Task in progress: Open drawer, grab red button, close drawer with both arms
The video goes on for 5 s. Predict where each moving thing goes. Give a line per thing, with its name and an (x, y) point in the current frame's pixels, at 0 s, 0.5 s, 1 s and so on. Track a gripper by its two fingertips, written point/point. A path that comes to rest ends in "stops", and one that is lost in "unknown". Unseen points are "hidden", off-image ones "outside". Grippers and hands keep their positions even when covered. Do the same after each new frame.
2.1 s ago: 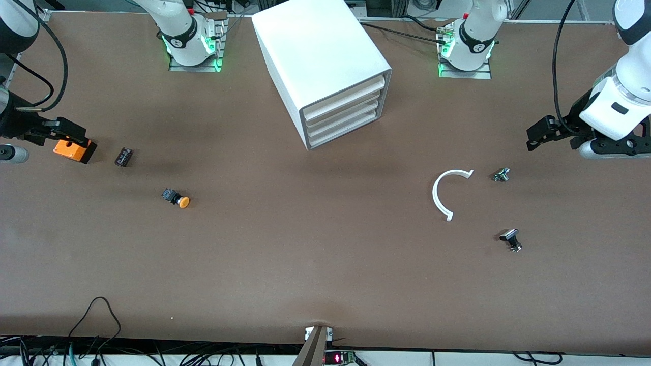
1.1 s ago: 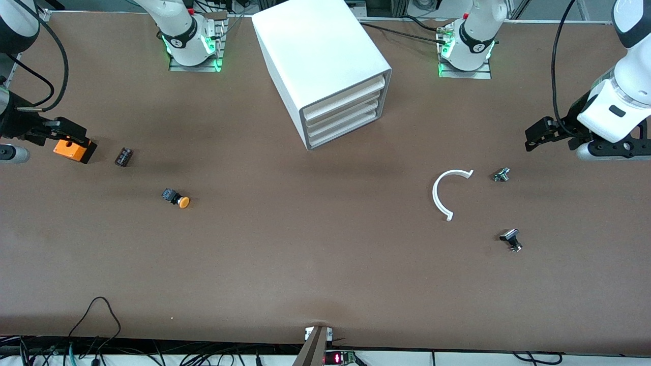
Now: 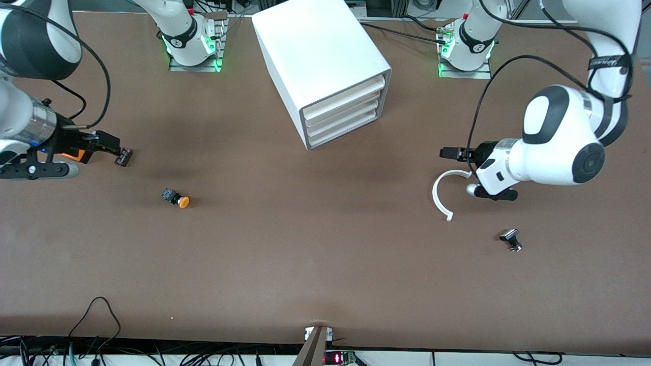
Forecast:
white drawer: (329, 82) (329, 82) (329, 82) (329, 82) (329, 82) (329, 82) (329, 82) (333, 90) (346, 112) (359, 134) (359, 135)
robot's left gripper: (440, 153)/(466, 156) (406, 135)/(421, 140) (383, 124)/(391, 131) (364, 111)/(370, 120) (359, 106)/(363, 113) (357, 98)/(361, 104) (355, 96)/(357, 100) (362, 107)/(363, 108) (380, 132)/(381, 133) (395, 156)/(398, 161) (414, 162)/(424, 177)
robot's right gripper: (79, 153)/(117, 152) (107, 155)/(144, 151) (122, 162)/(155, 144) (127, 168)/(157, 144) (182, 182)/(207, 153) (215, 175)/(238, 143) (251, 179)/(270, 147) (267, 185)/(284, 153) (280, 182)/(294, 151) (327, 167)/(335, 135) (333, 168)/(336, 137)

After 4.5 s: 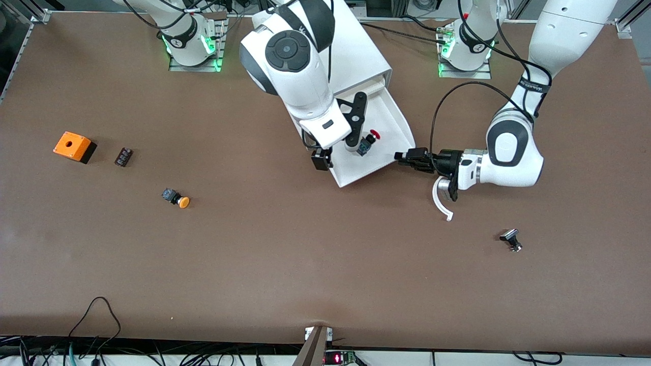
red push button: (368, 142) (368, 142) (368, 142) (368, 142) (368, 142) (368, 142) (368, 142) (369, 141) (363, 148) (344, 165) (326, 182)
robot's left gripper: (395, 157)/(399, 162) (417, 163)/(427, 178) (503, 178)/(525, 199) (559, 163)/(592, 183) (567, 155)/(607, 165) (542, 153)/(585, 151) (547, 153)/(589, 146) (548, 153)/(589, 145) (551, 153)/(592, 145) stops
robot's right gripper: (328, 166)/(336, 135) (334, 168)/(336, 137) (350, 170)/(341, 143) (358, 166)/(343, 141) (369, 152)/(352, 130) (368, 153)/(351, 132) (368, 153)/(354, 136) (367, 149)/(359, 139) (376, 141)/(370, 131) (356, 157)/(354, 145) (320, 189)/(320, 176)

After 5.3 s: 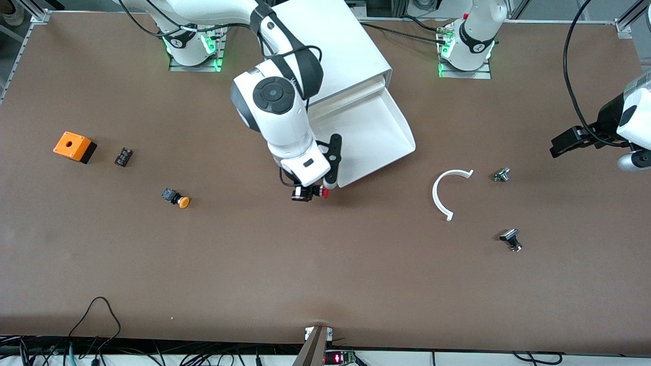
red push button: (315, 191) (291, 203) (245, 209) (213, 204) (209, 197) stops
robot's left gripper: (554, 154)/(593, 145) (554, 154)/(593, 145) (554, 154)/(593, 145) (554, 153)/(593, 145) (554, 153)/(593, 145) (554, 153)/(593, 145) (553, 155)/(592, 147) (545, 160)/(585, 152) (522, 163)/(556, 157) (482, 177)/(513, 173) (451, 184)/(480, 177)
robot's right gripper: (306, 199)/(309, 187) (282, 208)/(290, 197) (231, 212)/(241, 203) (200, 204)/(211, 197) (202, 196)/(216, 186) (193, 200)/(217, 183) (188, 198)/(214, 180) (179, 187)/(211, 175) (145, 187)/(181, 181) (71, 180)/(108, 181) (42, 152)/(83, 152)

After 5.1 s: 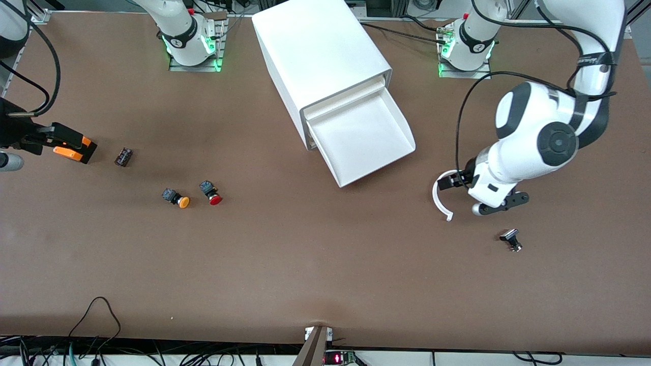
white drawer: (359, 135) (359, 135) (359, 135) (357, 131) (350, 118) (338, 98) (330, 84) stops
robot's left gripper: (442, 185)/(470, 177) (408, 190)/(434, 178) (386, 181)/(410, 169) (378, 172)/(402, 161) (364, 160)/(388, 148) (349, 136)/(373, 126) (346, 121)/(370, 111) (350, 122)/(374, 112) (386, 160)/(411, 152) (451, 173)/(479, 169) (506, 159)/(542, 158)
robot's right gripper: (43, 151)/(83, 151) (44, 150)/(86, 150) (45, 145)/(87, 146) (49, 138)/(90, 139) (51, 142)/(92, 141) (53, 147)/(92, 146) (43, 148)/(84, 147) stops

